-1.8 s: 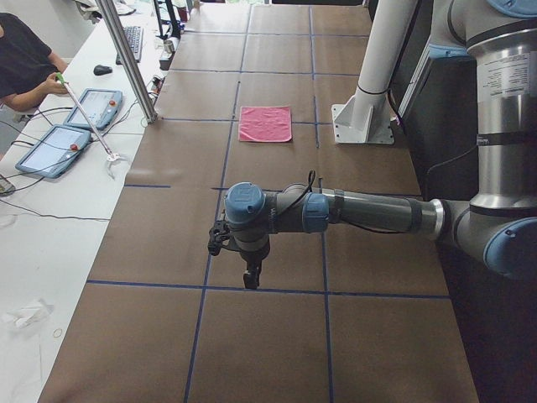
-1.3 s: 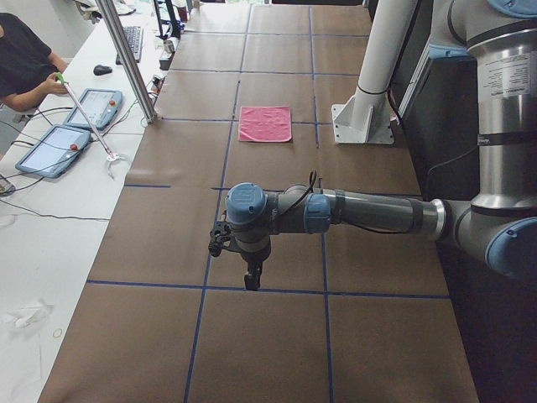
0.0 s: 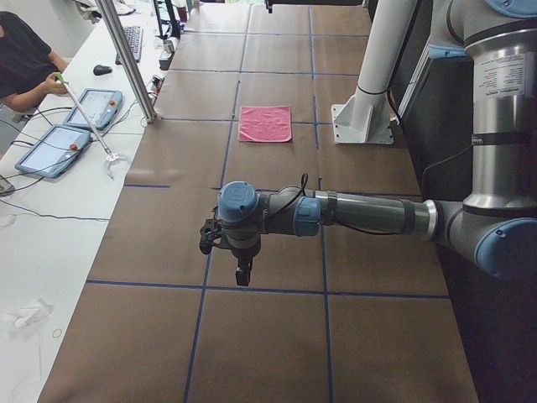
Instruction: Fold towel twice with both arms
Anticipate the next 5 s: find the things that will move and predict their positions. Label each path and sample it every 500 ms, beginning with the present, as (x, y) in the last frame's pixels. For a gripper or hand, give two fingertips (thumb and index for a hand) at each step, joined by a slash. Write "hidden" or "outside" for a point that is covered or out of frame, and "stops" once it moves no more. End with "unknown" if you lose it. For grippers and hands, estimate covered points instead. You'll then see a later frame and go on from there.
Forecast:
human hand on the left: (59, 75)/(66, 83) (56, 68)/(64, 75) (53, 62)/(61, 67) (50, 55)/(59, 59) (55, 68)/(62, 72) (58, 72)/(64, 77) stops
human hand on the right: (61, 71)/(65, 76) (61, 69)/(62, 74) (61, 67)/(60, 72) (61, 65)/(58, 71) (56, 60)/(52, 65) (56, 58)/(51, 63) (58, 59)/(53, 64) (60, 60)/(57, 65) (64, 65)/(65, 71) stops
robot's left gripper: (247, 281)/(252, 251) (244, 269)/(252, 242) (245, 249)/(254, 223) (257, 206)/(259, 183) (266, 169)/(263, 151) (274, 157)/(269, 141) (277, 152)/(272, 136) (277, 150)/(272, 134) (286, 146)/(280, 130) (299, 143)/(293, 130) (296, 142)/(290, 131)
robot's right gripper: (271, 15)/(269, 11) (269, 36)/(269, 32) (273, 68)/(274, 63) (280, 91)/(284, 84) (282, 103)/(287, 97) (284, 109)/(289, 102) (286, 111)/(291, 104) (289, 109)/(289, 109) (288, 105)/(288, 105) stops

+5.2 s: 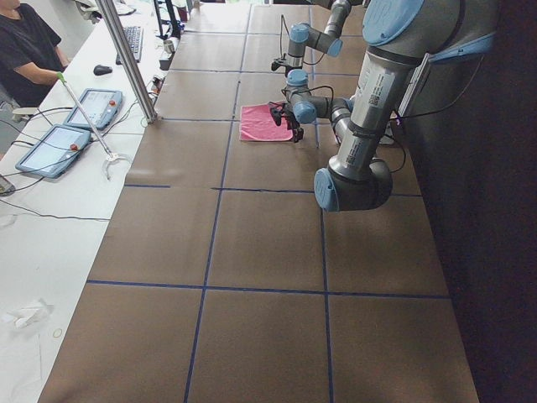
robot's left gripper: (295, 142)/(289, 131) (294, 140)/(290, 133) (293, 142)/(290, 135) (291, 138)/(291, 138) (291, 129)/(291, 129) (292, 121)/(292, 121) (283, 121)/(283, 120) (264, 123)/(264, 123) (254, 129)/(254, 128) (251, 129)/(251, 129) (250, 128)/(250, 127)
robot's right gripper: (289, 103)/(289, 103) (289, 103)/(289, 103) (289, 103)/(289, 103) (289, 103)/(289, 103) (292, 102)/(292, 102) (298, 97)/(298, 97) (285, 93)/(285, 93) (268, 96)/(268, 96) (260, 96)/(260, 96) stops

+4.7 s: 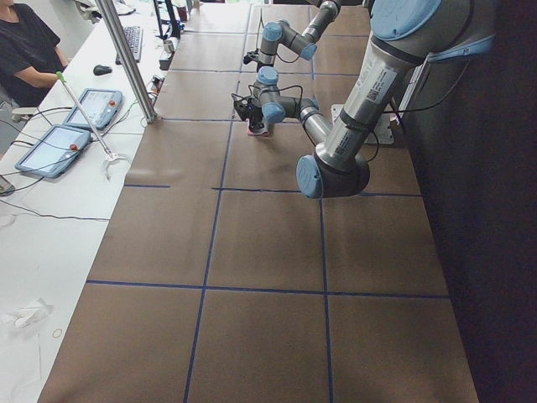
robot's left gripper: (251, 129)/(251, 129) (252, 130)/(248, 124) (261, 131)/(255, 120) (273, 134)/(265, 124) (273, 137)/(266, 127) (271, 138)/(266, 130) (266, 133)/(266, 133) (259, 133)/(259, 133) (247, 128)/(247, 128) (257, 114)/(257, 114) (263, 103)/(263, 103)
robot's right gripper: (259, 97)/(259, 96) (255, 98)/(259, 94) (253, 94)/(259, 89) (255, 90)/(261, 86) (256, 89)/(262, 85) (256, 88)/(262, 84) (257, 85)/(263, 82) (257, 83)/(263, 79) (254, 73)/(261, 70) (251, 65)/(258, 62) (252, 64)/(258, 62)

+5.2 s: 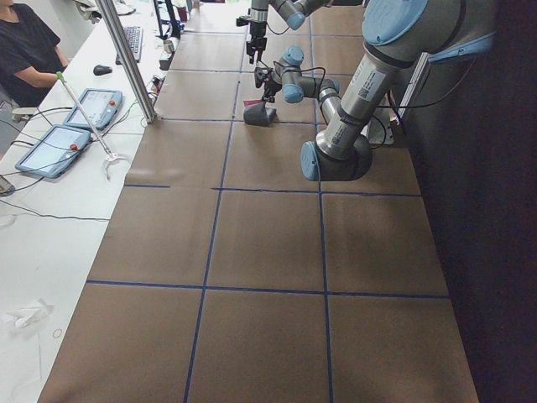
robot's left gripper: (264, 100)/(264, 100) (270, 105)/(270, 100) (270, 104)/(269, 87) (259, 118)/(259, 100) (245, 151)/(248, 131) (234, 200)/(243, 179) (230, 260)/(244, 236) (248, 283)/(259, 254) (255, 283)/(264, 254) (259, 284)/(265, 254) (261, 285)/(264, 255)
robot's right gripper: (252, 64)/(259, 62) (252, 64)/(259, 62) (249, 61)/(257, 58) (245, 43)/(253, 39) (250, 28)/(255, 23) (260, 16)/(260, 8) (269, 6)/outside (275, 5)/outside (276, 6)/outside (274, 4)/outside (274, 3)/outside

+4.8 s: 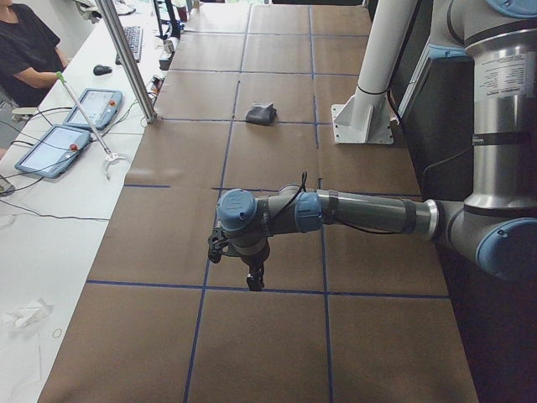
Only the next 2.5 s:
human hand on the left: (59, 74)/(63, 79) (59, 74)/(63, 79) (59, 75)/(63, 80) (59, 70)/(64, 75) (60, 64)/(67, 70) (57, 79)/(68, 90)
robot's left gripper: (261, 286)/(265, 256) (264, 286)/(267, 256) (266, 286)/(268, 256) (269, 286)/(271, 256) (271, 285)/(273, 254) (271, 292)/(271, 260)

